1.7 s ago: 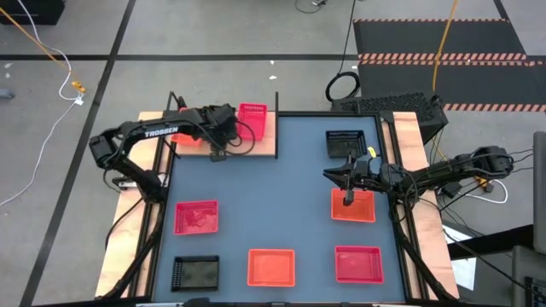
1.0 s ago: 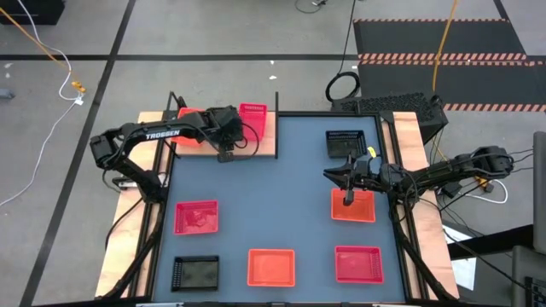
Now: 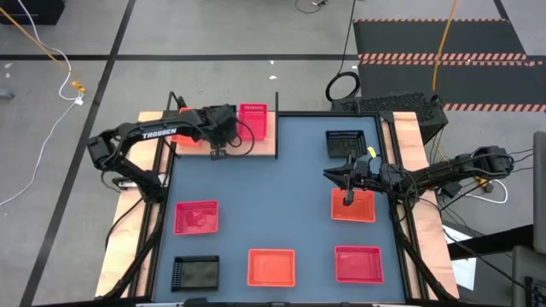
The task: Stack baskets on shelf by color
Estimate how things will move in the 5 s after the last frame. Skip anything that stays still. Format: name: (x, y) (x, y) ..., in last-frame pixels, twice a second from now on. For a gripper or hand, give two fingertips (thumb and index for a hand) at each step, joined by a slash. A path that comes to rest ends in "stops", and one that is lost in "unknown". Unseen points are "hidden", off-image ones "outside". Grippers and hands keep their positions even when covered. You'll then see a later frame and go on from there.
robot's left gripper: (222, 133)/(223, 140) (210, 130)/(212, 138) (188, 124)/(194, 130) (188, 129)/(193, 134) (200, 120)/(206, 125) (188, 124)/(194, 129) (204, 136)/(208, 143) (240, 175)/(242, 183) (276, 165)/(278, 174) (320, 187)/(318, 196) (330, 206)/(326, 212)
robot's right gripper: (324, 173)/(324, 171) (324, 173)/(324, 171) (324, 173)/(324, 171) (324, 173)/(324, 171) (324, 173)/(324, 171) (324, 173)/(324, 171) (324, 173)/(325, 170) (325, 154)/(326, 151) (324, 148)/(325, 145) (339, 166)/(339, 163) (345, 152)/(345, 149)

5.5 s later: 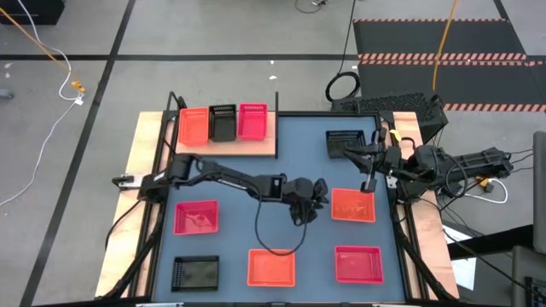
orange plastic basket: (352, 205) (352, 205) (357, 205) (350, 198) (336, 190) (284, 170) (218, 124) (194, 121) (191, 115) (191, 118) (193, 122)
robot's left gripper: (329, 202)/(324, 206) (336, 200)/(331, 205) (341, 203)/(336, 207) (337, 205)/(332, 209) (329, 204)/(328, 204) (275, 190)/(274, 191) (203, 138)/(203, 138) (189, 141)/(189, 141) (192, 133)/(192, 133) (192, 135)/(192, 136) (188, 130)/(189, 138)

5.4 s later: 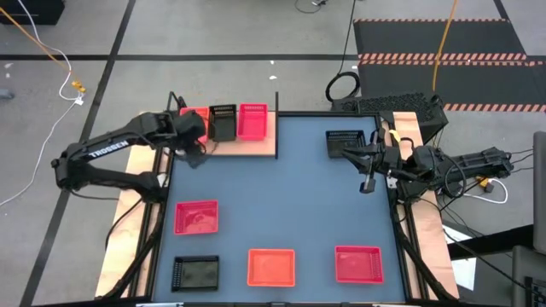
pink plastic basket: (196, 217) (196, 217) (196, 217) (196, 217) (195, 216) (198, 217) (199, 218) (187, 211) (184, 210) (187, 211) (209, 207)
robot's left gripper: (195, 141)/(200, 149) (207, 197)/(215, 201) (219, 212)/(227, 216) (217, 215)/(225, 220) (208, 209)/(216, 213) (215, 214)/(217, 216) (227, 212)/(231, 216) (222, 215)/(229, 221) (204, 207)/(212, 213) (206, 211)/(208, 214) (229, 221)/(229, 222)

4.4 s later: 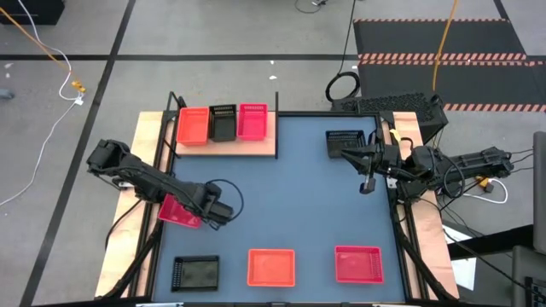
pink plastic basket: (183, 210) (202, 217) (238, 168) (243, 135) (247, 102) (253, 112) stops
robot's left gripper: (201, 208)/(207, 213) (221, 220)/(221, 221) (235, 181)/(235, 182) (252, 120)/(252, 121) (250, 113)/(250, 113) (255, 122)/(255, 124) (253, 133)/(253, 135) (258, 103)/(259, 106) (252, 88)/(253, 96) (250, 92)/(250, 99) (251, 97)/(251, 98)

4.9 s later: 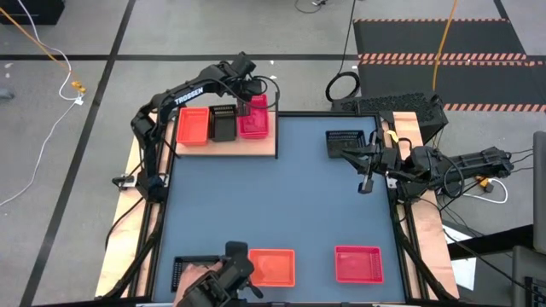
pink plastic basket: (253, 114) (254, 120) (258, 113) (258, 118) (258, 123) (258, 127) stops
human hand: (217, 287)/(221, 263) (218, 292)/(223, 268) (213, 295)/(218, 271) (215, 294)/(220, 270) (216, 294)/(221, 269) (216, 294)/(218, 268) (212, 295)/(208, 267) outside outside outside outside
robot's left gripper: (251, 96)/(251, 97) (253, 103)/(253, 104) (254, 95)/(254, 95) (253, 102)/(253, 102) (255, 111)/(255, 112) (256, 104)/(256, 109) (228, 100)/(232, 111) (215, 182)/(225, 188) (219, 256)/(230, 257) (209, 270)/(221, 270) (217, 268)/(217, 268)
robot's right gripper: (342, 154)/(342, 151) (342, 154)/(342, 151) (342, 154)/(342, 151) (342, 154)/(342, 151) (342, 153)/(342, 150) (342, 153)/(342, 150) (342, 153)/(343, 150) (343, 150)/(344, 147) (344, 144)/(345, 141) (334, 130)/(335, 127) (334, 128)/(336, 125)

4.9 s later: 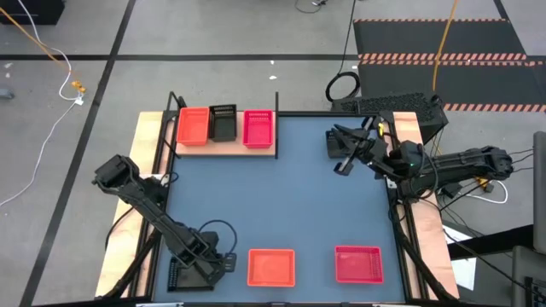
black plastic basket: (191, 274) (194, 267) (204, 254) (209, 235) (214, 182) (219, 125) (216, 104) (219, 113) (223, 119) stops
robot's left gripper: (215, 268)/(218, 269) (218, 264)/(222, 266) (222, 262)/(222, 263) (224, 251)/(224, 251) (214, 204)/(214, 205) (222, 141)/(222, 142) (222, 119)/(222, 119) (220, 130)/(220, 131) (228, 133)/(228, 134) stops
robot's right gripper: (334, 128)/(335, 126) (333, 129)/(335, 126) (332, 130)/(333, 127) (328, 135)/(329, 132) (325, 140)/(326, 137) stops

